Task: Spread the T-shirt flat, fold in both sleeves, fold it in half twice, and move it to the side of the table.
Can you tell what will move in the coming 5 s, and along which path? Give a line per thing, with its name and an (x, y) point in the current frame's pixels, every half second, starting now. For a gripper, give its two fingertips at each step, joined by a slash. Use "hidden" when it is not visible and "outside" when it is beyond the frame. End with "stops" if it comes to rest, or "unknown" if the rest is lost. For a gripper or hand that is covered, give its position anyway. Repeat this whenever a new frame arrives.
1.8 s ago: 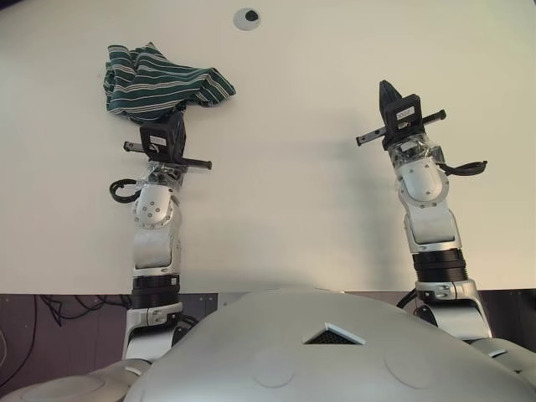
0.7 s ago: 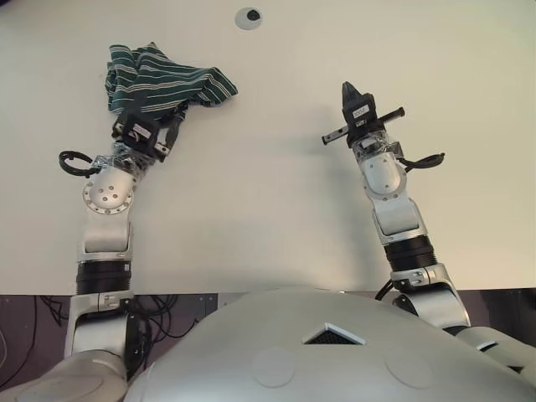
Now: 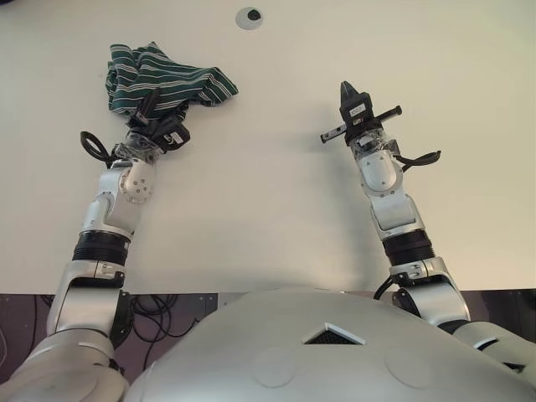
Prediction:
green striped T-shirt: (161, 84) (162, 85) (255, 142) (290, 186) (290, 186) (291, 188) (293, 190) stops
left gripper: (158, 87)/(184, 107) (164, 86)/(174, 100) (264, 170)/(267, 176) (286, 219)/(292, 233) (242, 144)/(255, 162) (258, 150)/(265, 166) (268, 161)/(271, 172) (267, 153)/(269, 159) (255, 115)/(257, 118) (263, 152)/(267, 166) (270, 171)/(271, 177)
right gripper: (343, 82)/(347, 81) (342, 81)/(346, 80) (360, 68)/(364, 67) (369, 60)/(374, 59) (358, 64)/(362, 63) (354, 64)/(358, 63) (352, 64)/(356, 64) (350, 65)/(355, 64) (348, 66)/(353, 65) stops

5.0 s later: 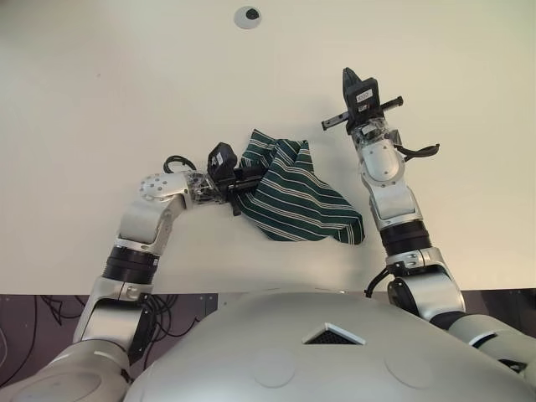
green striped T-shirt: (294, 193) (282, 175) (267, 162) (259, 175) (253, 183) (245, 185) (245, 183) (246, 181) (246, 181) (246, 180) (255, 156)
left gripper: (270, 171)/(271, 177) (241, 125)/(244, 131) (204, 91)/(208, 97) (173, 144)/(175, 149) (157, 192)/(159, 197) (154, 192)/(155, 196) (156, 192)/(157, 196) (157, 191)/(159, 196) (158, 190)/(160, 194) (157, 184)/(158, 188) (161, 155)/(162, 160)
right gripper: (345, 69)/(349, 68) (346, 68)/(350, 67) (333, 80)/(338, 77) (300, 152)/(311, 135) (298, 196)/(313, 171) (296, 215)/(301, 201) (305, 196)/(308, 183) (306, 189)/(312, 172) (303, 196)/(310, 177) (306, 192)/(308, 186) (358, 127)/(360, 121)

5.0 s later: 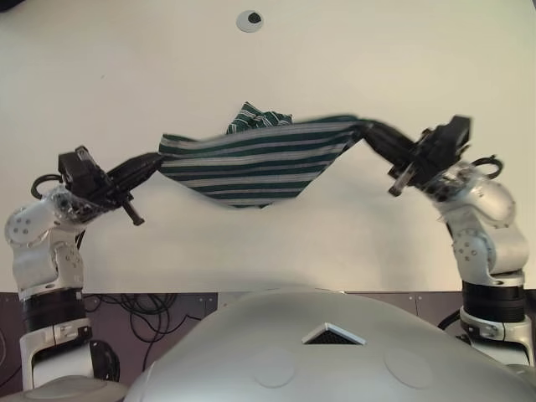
green striped T-shirt: (255, 156) (307, 50) (306, 29) (302, 12) (294, 17) (297, 65) (287, 141) stops
left gripper: (161, 155)/(162, 160) outside outside outside outside outside (215, 223)/(215, 231) (200, 170)/(200, 186) (204, 100)/(204, 106) (180, 99)/(181, 103) (182, 127)/(183, 131)
right gripper: (358, 127)/(360, 121) outside outside outside outside outside (379, 223)/(379, 214) (396, 190)/(396, 170) (375, 108)/(377, 103) (386, 118)/(387, 114) (381, 128)/(383, 124)

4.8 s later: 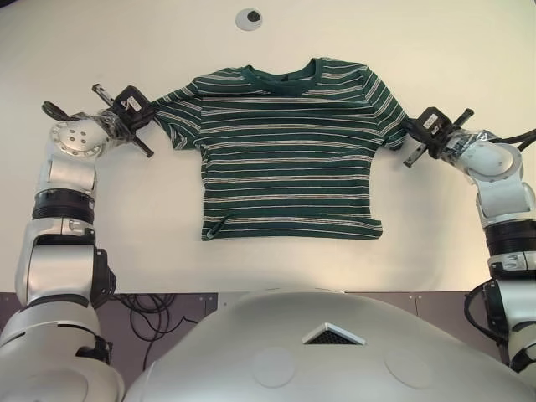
green striped T-shirt: (286, 144) (286, 142) (287, 142) (287, 148) (287, 159) (292, 169) (290, 188) (290, 188) (290, 188) (291, 188) (296, 190)
left gripper: (157, 105)/(157, 109) (221, 161)/(222, 165) (271, 220)/(270, 224) (265, 255)/(264, 259) (281, 160)/(281, 164) (269, 154)/(269, 158) (254, 158)/(254, 162) (167, 130)/(181, 137) (166, 141)/(176, 147) (181, 129)/(185, 133) (242, 124)/(245, 128)
right gripper: (400, 125)/(402, 121) (353, 133)/(355, 129) (315, 138)/(316, 134) (313, 132)/(314, 128) (310, 151)/(311, 146) (313, 193)/(313, 189) (304, 219)/(304, 214) (340, 131)/(343, 126) (350, 118)/(353, 114) (351, 123)/(359, 119) (375, 123)/(382, 118)

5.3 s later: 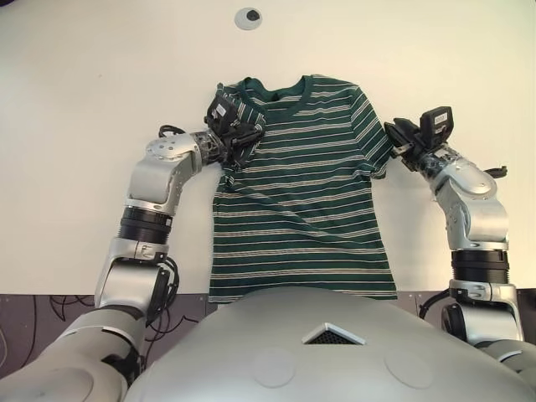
green striped T-shirt: (297, 191) (297, 191) (299, 190) (297, 191) (296, 196) (294, 199) (294, 199) (294, 199) (293, 199) (291, 195) (288, 200)
left gripper: (257, 126)/(263, 131) (256, 128)/(267, 136) (256, 122)/(268, 136) (262, 148)/(268, 171) (271, 167)/(279, 193) (250, 169)/(258, 191) (226, 179)/(236, 204) (219, 229)/(220, 262) (231, 252)/(224, 282) (226, 257)/(221, 270) (205, 252)/(205, 259)
right gripper: (384, 124)/(394, 118) (373, 139)/(385, 133) (380, 134)/(386, 129) (344, 124)/(348, 119) (309, 146)/(317, 132) (329, 136)/(340, 122) (372, 179)/(379, 164) (374, 229)/(379, 237) (366, 255)/(369, 264) (364, 244)/(366, 249) (375, 260)/(376, 266)

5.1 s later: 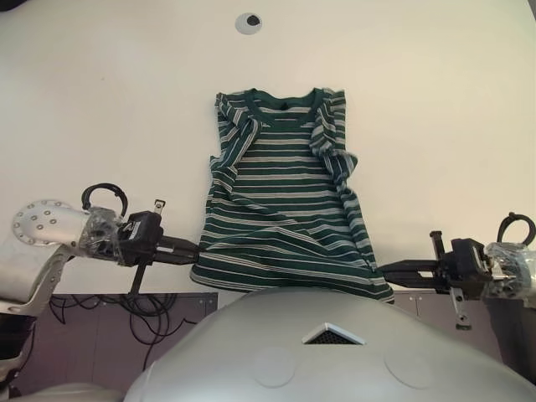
green striped T-shirt: (287, 203) (291, 179) (291, 153) (287, 140) (288, 143) (293, 149) (292, 157) (290, 161) (290, 164) (280, 180) (259, 199)
left gripper: (202, 250)/(201, 257) (209, 203)/(208, 212) (212, 115)/(214, 122) (206, 63)/(211, 66) (197, 74)/(203, 75) (251, 147)/(253, 150) (261, 176)/(261, 180) (282, 192)/(282, 197) (298, 229)/(297, 233) (263, 242)/(262, 246) (224, 255)/(223, 260)
right gripper: (378, 269)/(379, 275) (384, 188)/(385, 196) (382, 109)/(382, 116) (390, 102)/(390, 110) (390, 117)/(391, 125) (336, 175)/(336, 181) (312, 184)/(312, 189) (314, 173)/(313, 177) (332, 168)/(331, 172) (375, 166)/(374, 171) (349, 183)/(347, 193)

